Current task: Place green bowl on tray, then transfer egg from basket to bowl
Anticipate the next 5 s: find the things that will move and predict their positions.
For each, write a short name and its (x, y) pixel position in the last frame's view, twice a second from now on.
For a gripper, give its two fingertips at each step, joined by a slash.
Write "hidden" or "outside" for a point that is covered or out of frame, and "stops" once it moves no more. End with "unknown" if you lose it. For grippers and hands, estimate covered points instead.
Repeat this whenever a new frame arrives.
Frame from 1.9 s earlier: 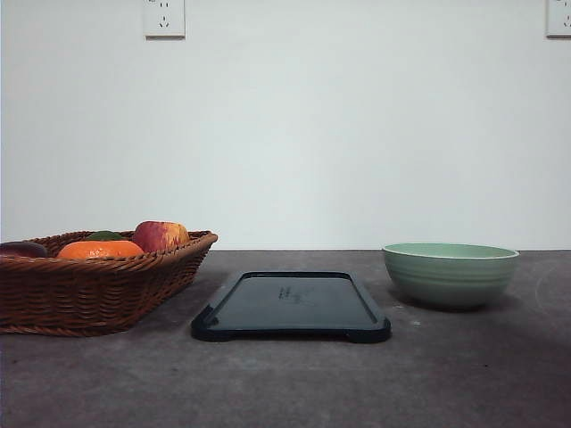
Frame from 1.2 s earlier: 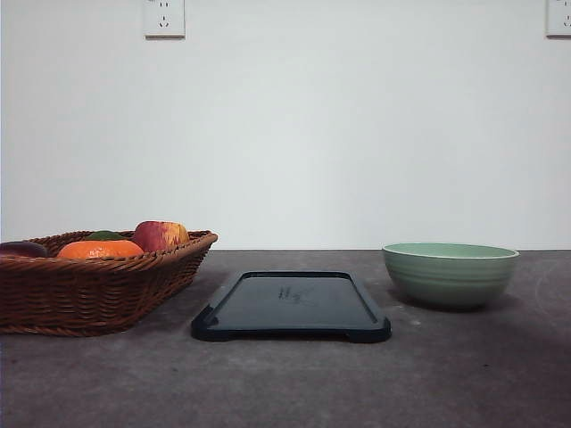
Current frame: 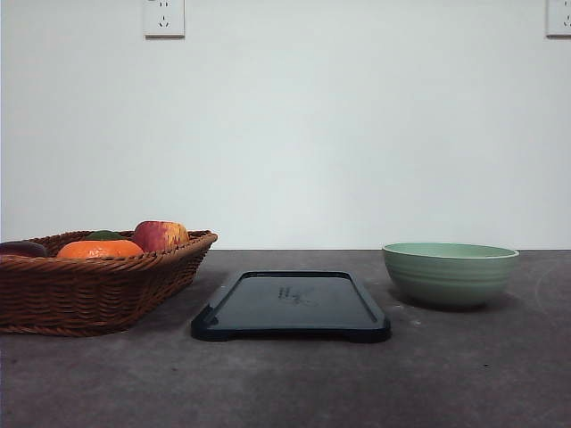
green ribbed bowl: (451, 276) (451, 276) (451, 276) (451, 276) (451, 276) (451, 269) (446, 234) (403, 199) (319, 228) (282, 255) (284, 268)
robot's left gripper: outside (2, 95)/(2, 95) (16, 144)/(25, 140) (4, 150)/(42, 131) stops
robot's right gripper: outside (544, 123)/(544, 124) (530, 165)/(534, 166) (516, 160)/(548, 170) (513, 224)/(544, 234) (497, 271)/(506, 275) (500, 229)/(500, 229) (438, 181)/(438, 181) (343, 198)/(343, 198) (322, 242)/(322, 242) (321, 255)/(331, 256)

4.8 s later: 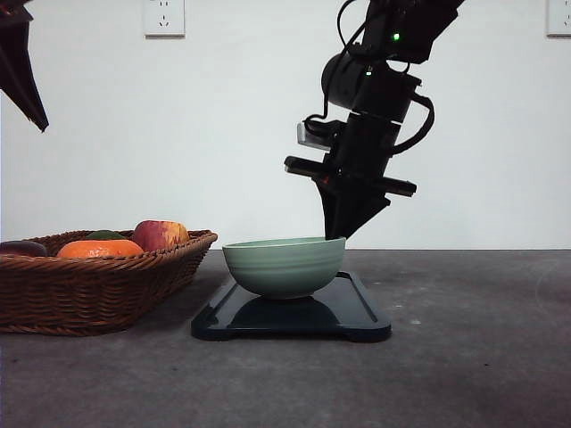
robot's left gripper: (4, 150)/(42, 131) (4, 149)/(42, 131) (2, 151)/(41, 132) (2, 151)/(41, 132) (17, 150)/(55, 131) (68, 189)/(104, 180) (97, 233)/(132, 225) (93, 266)/(129, 260) (92, 279)/(127, 274) (97, 281)/(127, 276) (101, 281)/(116, 278)
robot's right gripper: (325, 248)/(325, 248) (323, 258)/(338, 260) (336, 188)/(351, 192) (440, 192)/(459, 196) (516, 163)/(537, 168) (509, 153)/(530, 158) (509, 153)/(530, 158) stops

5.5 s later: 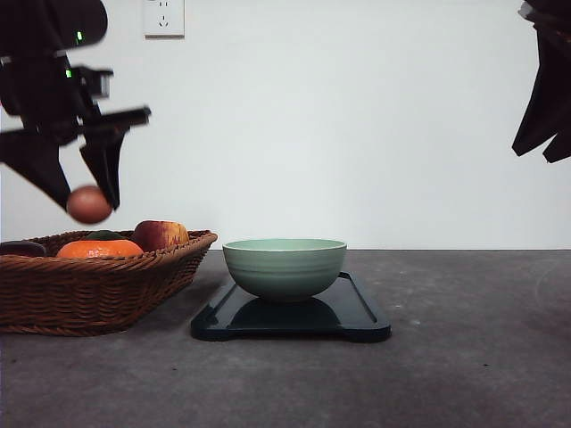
brown egg: (89, 204) (185, 118) (244, 150) (273, 191) (278, 235) (282, 243) (284, 247) hidden hidden hidden hidden
robot's left gripper: (94, 208)/(110, 205) (192, 120)/(206, 113) (251, 154)/(265, 147) (280, 190)/(294, 186) (282, 242)/(296, 239) (289, 251)/(303, 249) (288, 258)/(302, 256) (287, 271)/(305, 269) (282, 269)/(308, 266) (268, 236)/(301, 231) (206, 187)/(240, 178)
robot's right gripper: (513, 153)/(535, 159) (513, 153)/(535, 159) (513, 153)/(534, 159) (513, 153)/(535, 159) (513, 153)/(535, 159) (513, 153)/(534, 159) (513, 153)/(535, 159) (513, 153)/(534, 159) (516, 156)/(537, 162) (519, 161)/(541, 166) (522, 164)/(544, 169)

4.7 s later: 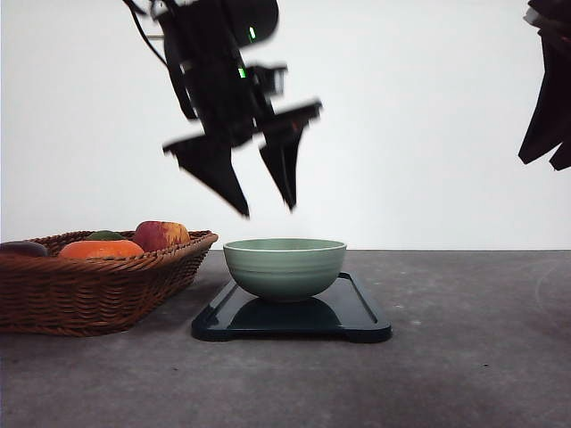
robot's left gripper: (262, 225)/(295, 219) (169, 197)/(203, 187) outside/(33, 171) outside outside outside outside stops
robot's right gripper: (520, 161)/(542, 167) (522, 164)/(544, 170) (512, 164)/(532, 168) (510, 164)/(512, 164) (502, 152)/(503, 153) (502, 152)/(503, 153) (502, 152)/(503, 152) (502, 152)/(503, 152) outside outside outside

